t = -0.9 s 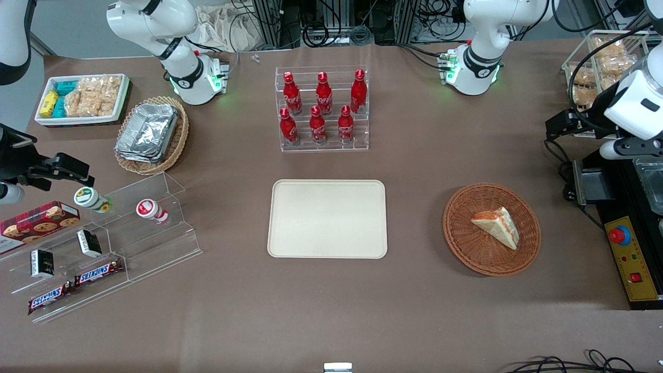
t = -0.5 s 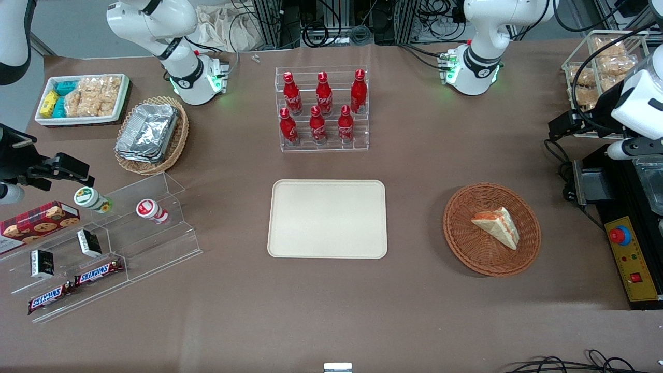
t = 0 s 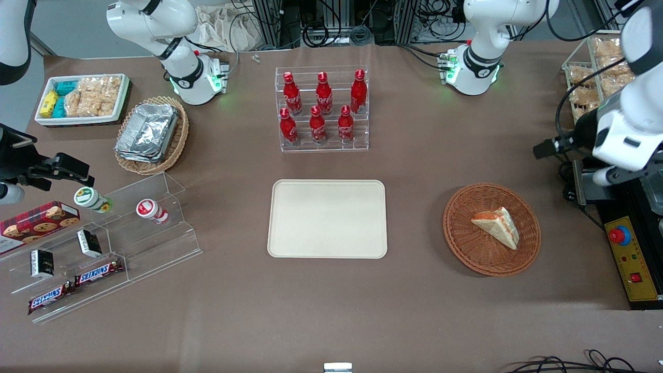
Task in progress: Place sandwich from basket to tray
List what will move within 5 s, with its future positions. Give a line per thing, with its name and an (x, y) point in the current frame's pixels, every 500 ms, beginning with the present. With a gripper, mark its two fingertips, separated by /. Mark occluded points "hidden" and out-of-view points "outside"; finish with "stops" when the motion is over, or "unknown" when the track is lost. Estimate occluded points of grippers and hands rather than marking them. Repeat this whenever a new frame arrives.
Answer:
triangular sandwich: (498, 226) (498, 226) (498, 226) (498, 226) (504, 218) (457, 193) (410, 201) (370, 208) stops
gripper: (538, 161)/(574, 148) (515, 210)/(535, 187) (493, 231)/(508, 209) (490, 229)/(499, 216) (500, 217)/(505, 211) (452, 185)/(458, 182) (381, 177)/(388, 176) (364, 195)/(371, 195) (367, 200)/(373, 200) (359, 201)/(383, 200) (393, 203)/(426, 197)

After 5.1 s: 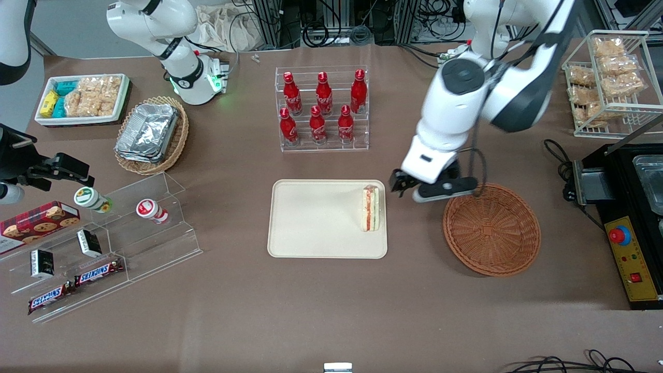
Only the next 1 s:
gripper: (400, 200)/(434, 193) (462, 167)/(501, 162) (540, 140)/(582, 137)

